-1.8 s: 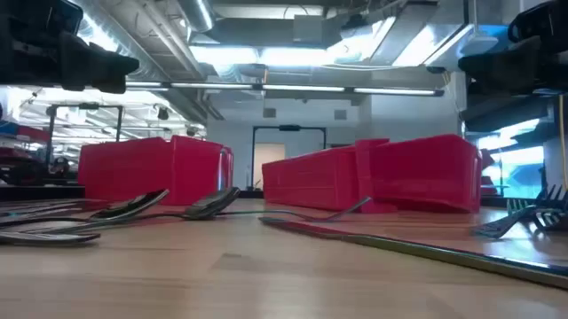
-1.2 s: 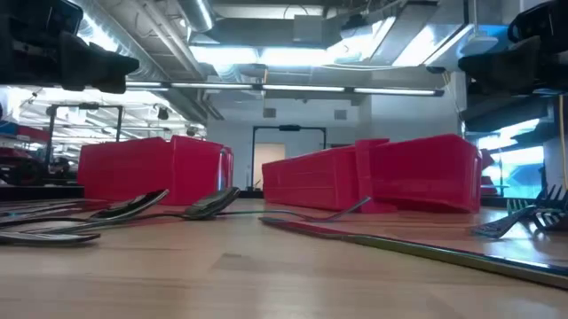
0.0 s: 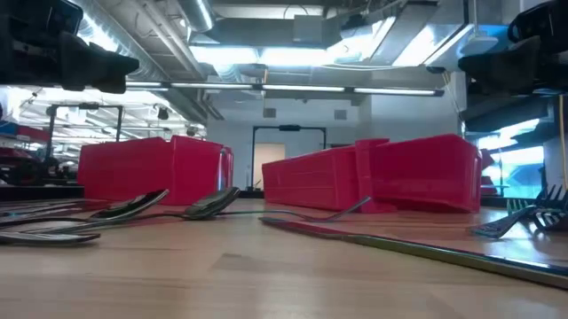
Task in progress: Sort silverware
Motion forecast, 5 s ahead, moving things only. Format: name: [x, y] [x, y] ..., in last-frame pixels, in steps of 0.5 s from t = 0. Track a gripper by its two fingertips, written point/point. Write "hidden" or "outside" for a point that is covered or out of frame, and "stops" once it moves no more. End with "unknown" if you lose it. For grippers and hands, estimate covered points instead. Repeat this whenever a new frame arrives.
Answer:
robot's right gripper: [462, 64]/[462, 64] [462, 64]/[462, 64] [462, 64]/[462, 64] [462, 64]/[462, 64] [462, 64]/[462, 64] [462, 64]/[462, 64] [457, 68]/[457, 68] [461, 65]/[461, 65] [452, 66]/[448, 71] [412, 74]/[407, 77] [410, 93]/[411, 85]

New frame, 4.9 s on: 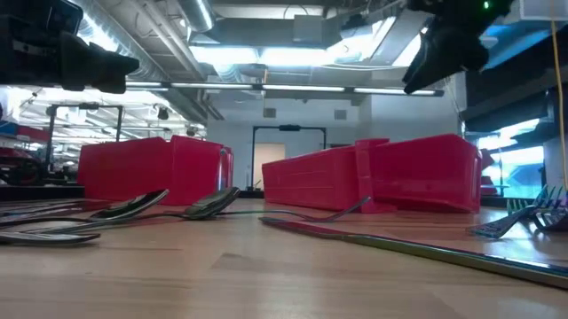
robot's right gripper: [408, 91]/[407, 82] [453, 139]/[461, 122] [439, 157]/[447, 140] [431, 159]/[435, 140] [421, 148]/[422, 126] [420, 143]/[421, 127] [418, 134]/[418, 128] [418, 137]/[418, 132] [409, 144]/[412, 120] [402, 151]/[407, 121] [399, 167]/[404, 138]

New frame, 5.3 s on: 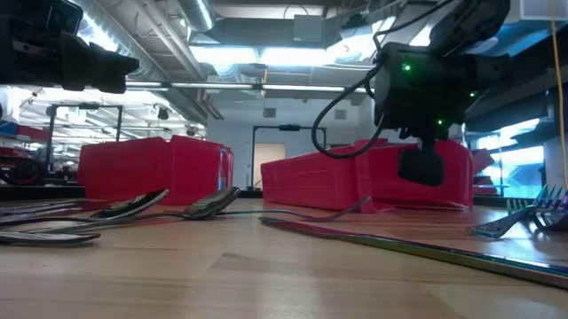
red plastic bin: [409, 175] [409, 175] [411, 175] [414, 169] [418, 158] [425, 153] [432, 137] [434, 150] [431, 166] [431, 172] [431, 174]
robot's right gripper: [399, 167]/[402, 138] [405, 164]/[406, 151] [409, 158]/[409, 156] [416, 150]/[416, 150] [430, 140]/[430, 140] [431, 138]/[431, 138] [456, 126]/[456, 126] [452, 147]/[452, 147] [454, 170]/[454, 170] [457, 171]/[457, 171] [457, 175]/[457, 175]

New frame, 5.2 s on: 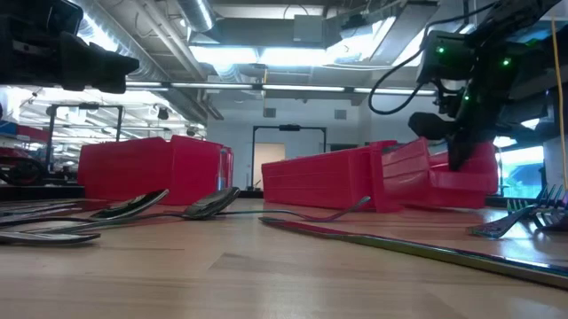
robot's left gripper: [138, 70]/[138, 70] [138, 70]/[138, 70] [138, 70]/[138, 70] [138, 70]/[138, 70] [138, 70]/[138, 70] [138, 70]/[138, 70] [143, 71]/[143, 71] [140, 22]/[140, 22] outside outside outside
robot's right gripper: [454, 174]/[454, 174] [453, 174]/[453, 174] [449, 176]/[451, 176] [446, 172]/[454, 173] [442, 138]/[450, 138] [408, 71]/[415, 71] [400, 57]/[407, 57] [395, 61]/[402, 62] [379, 67]/[385, 68] [359, 66]/[365, 69] [343, 96]/[350, 100]

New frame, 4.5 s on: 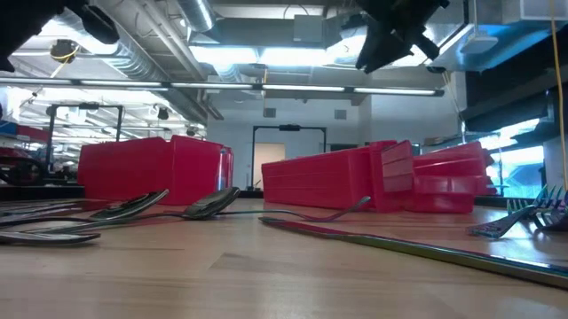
red plastic bin: [327, 179] [327, 179] [327, 179] [327, 179] [327, 179] [326, 179] [325, 178] [322, 176] [320, 173] [317, 170] [313, 166]
robot's left gripper: outside outside outside outside [138, 7]/[138, 7] [140, 10]/[140, 10] [141, 11]/[141, 11] [142, 18]/[142, 18] [147, 27]/[147, 27] [149, 38]/[149, 38] [150, 44]/[150, 44]
robot's right gripper: [359, 66]/[365, 69] [343, 96]/[350, 100] [328, 91]/[342, 110] [305, 116]/[322, 133] [308, 137]/[323, 155] [302, 146]/[317, 165] [299, 155]/[313, 173] [297, 156]/[305, 167] [295, 154]/[301, 162] [283, 151]/[286, 155] [277, 148]/[277, 149]

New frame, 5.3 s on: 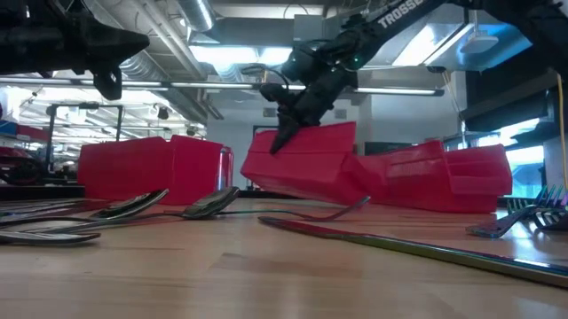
red plastic bin: [311, 164] [328, 165] [346, 166] [355, 172] [357, 175] stops
robot's left gripper: [150, 45]/[150, 45] [150, 66]/[150, 66] [149, 65]/[149, 65] [149, 65]/[149, 65] [149, 66]/[149, 66] [149, 66]/[149, 66] [149, 66]/[149, 66] [149, 65]/[149, 65] [149, 68]/[149, 68] [149, 72]/[149, 72] [151, 77]/[151, 77]
robot's right gripper: [270, 149]/[270, 150] [278, 147]/[279, 147] [300, 150]/[300, 150] [316, 155]/[317, 155] [313, 154]/[316, 155] [312, 154]/[315, 155] [311, 139]/[313, 139] [353, 117]/[355, 116] [401, 134]/[404, 133] [447, 134]/[450, 133] [444, 146]/[446, 145]

